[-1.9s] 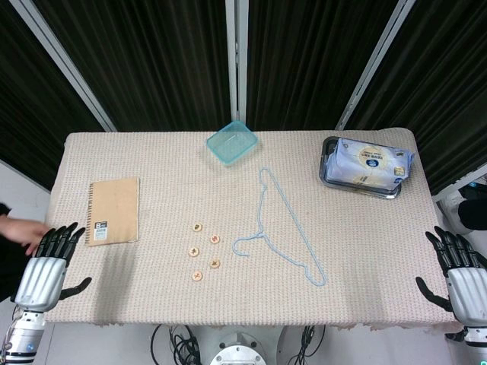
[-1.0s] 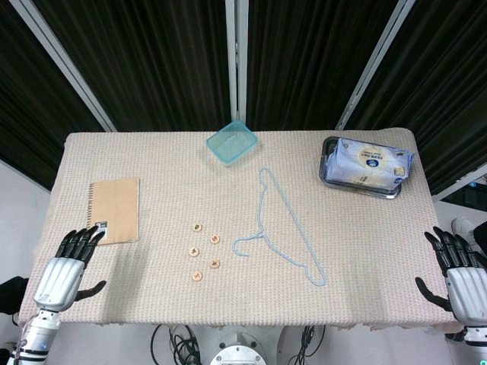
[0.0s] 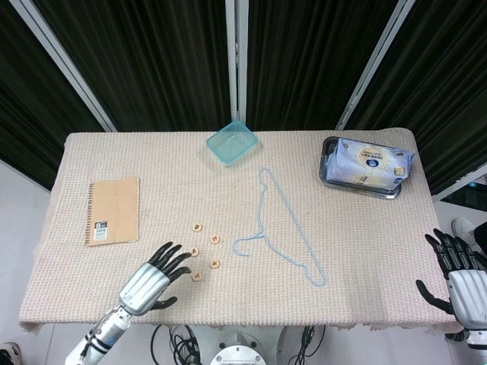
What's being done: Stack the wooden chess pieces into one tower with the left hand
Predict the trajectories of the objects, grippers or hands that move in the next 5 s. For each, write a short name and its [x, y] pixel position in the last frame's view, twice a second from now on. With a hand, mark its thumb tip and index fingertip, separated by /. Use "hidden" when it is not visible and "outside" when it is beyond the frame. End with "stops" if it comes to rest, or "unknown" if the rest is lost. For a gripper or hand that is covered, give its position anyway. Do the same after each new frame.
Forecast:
wooden chess piece with red character: [197, 276] [197, 276] [197, 276] [197, 276] [197, 276] [198, 276] [196, 274] [193, 263] [194, 254] stops
left robot hand: [177, 299]/[191, 271] [189, 287]/[207, 264] [193, 286]/[209, 266] [191, 285]/[205, 268] [193, 282]/[204, 268] [194, 281]/[204, 269] [193, 279]/[201, 268] [190, 269]/[197, 258] [191, 259]/[197, 248] stops

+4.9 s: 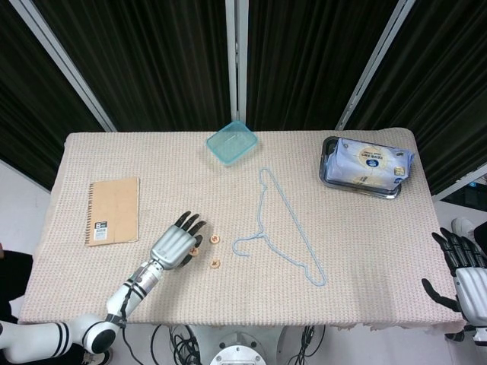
left robot hand: [191, 256]/[197, 246] [192, 257]/[198, 246] [191, 257]/[198, 245] [193, 260]/[201, 247] [193, 263]/[202, 251] [193, 264]/[202, 252] [197, 267]/[206, 253] [208, 271]/[218, 255] [211, 271]/[221, 257] [211, 269]/[218, 258] [210, 268]/[216, 258]
human hand: outside outside [14, 227]/[21, 227] [8, 243]/[15, 242] [8, 242]/[14, 241] [6, 224]/[11, 223] [3, 227]/[9, 226] [5, 252]/[12, 250] [5, 240]/[12, 238] [3, 215]/[7, 214] [4, 238]/[9, 236]

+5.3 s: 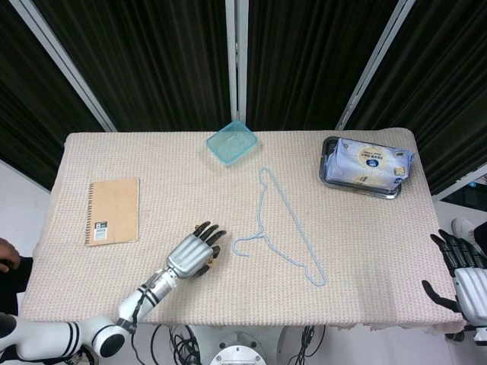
wooden chess piece with dark character: [210, 262] [196, 250] [196, 251] [195, 250] [194, 249] [194, 249] hidden hidden hidden hidden hidden
left robot hand: [208, 267]/[215, 256] [194, 255]/[200, 245] [195, 257]/[200, 246] [194, 256]/[199, 245] [192, 255]/[198, 244] [194, 255]/[205, 238] [208, 251]/[219, 234] [216, 246]/[225, 230] [212, 246]/[219, 232] stops
human hand: [7, 270]/[15, 267] [5, 258]/[12, 256] [8, 226]/[14, 225] [5, 203]/[11, 202] [9, 206]/[15, 205] [7, 204]/[13, 204] [7, 215]/[13, 215] [4, 240]/[10, 239] [8, 238]/[14, 236] [5, 220]/[10, 218] [1, 229]/[5, 224]

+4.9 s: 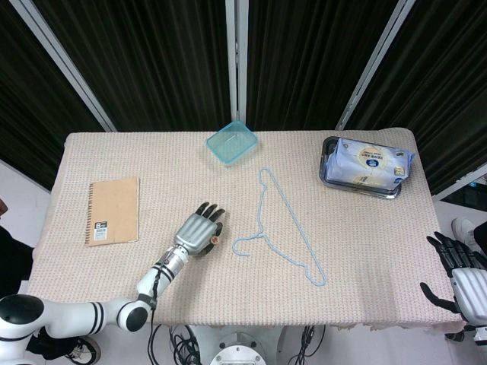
wooden chess piece with red character: [215, 240] [216, 239] [208, 240] [201, 244] [197, 249] [195, 249] [195, 249] [195, 249] hidden hidden hidden
left robot hand: [213, 245]/[218, 234] [214, 243]/[218, 233] [206, 245]/[211, 234] [199, 250]/[204, 239] [195, 254]/[199, 243] [193, 255]/[197, 243] [193, 255]/[197, 243] [193, 253]/[202, 237] [210, 248]/[212, 236] [212, 249]/[212, 240] [207, 253]/[206, 243]
human hand: [0, 216]/[4, 212] [3, 281]/[12, 272] [7, 302]/[14, 300] [2, 289]/[7, 287] [1, 255]/[7, 250] [8, 218]/[15, 213] [11, 212]/[19, 208] [11, 207]/[19, 202] [9, 201]/[18, 197] stops

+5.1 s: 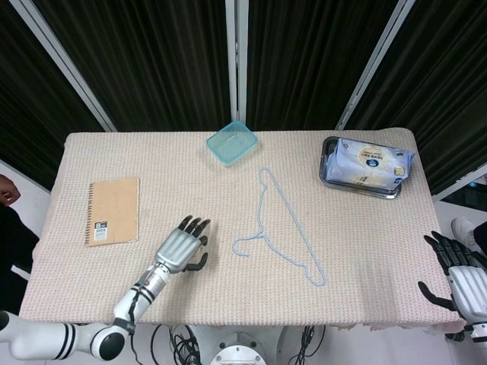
left robot hand: [206, 253]/[205, 244] [202, 254]/[200, 246] [201, 255]/[199, 246] [202, 255]/[200, 247] [201, 255]/[200, 247] [202, 252]/[204, 243] [204, 243]/[209, 231] [200, 224]/[202, 206] [197, 229]/[201, 209] [195, 233]/[200, 212] [196, 235]/[201, 216]
human hand: [7, 204]/[16, 199] [5, 205]/[14, 201] [5, 205]/[14, 201] [5, 202]/[15, 198] [3, 201]/[12, 196] [1, 205]/[8, 200] [0, 210]/[5, 205] outside outside outside outside

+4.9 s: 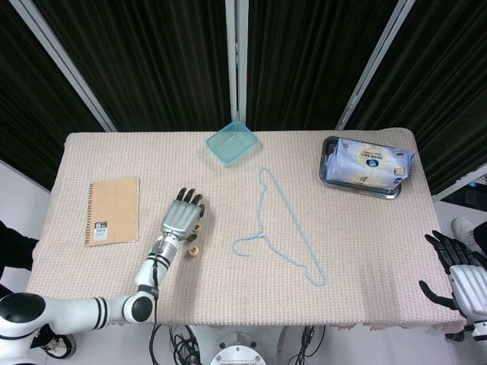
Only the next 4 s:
wooden chess piece with dark character: [197, 227] [198, 226] [198, 225] [197, 223] [195, 239] [193, 250] stops
left robot hand: [196, 236]/[201, 216] [196, 231]/[200, 218] [196, 230]/[200, 220] [197, 228]/[201, 219] [194, 245]/[198, 234] [191, 256]/[196, 245] stops

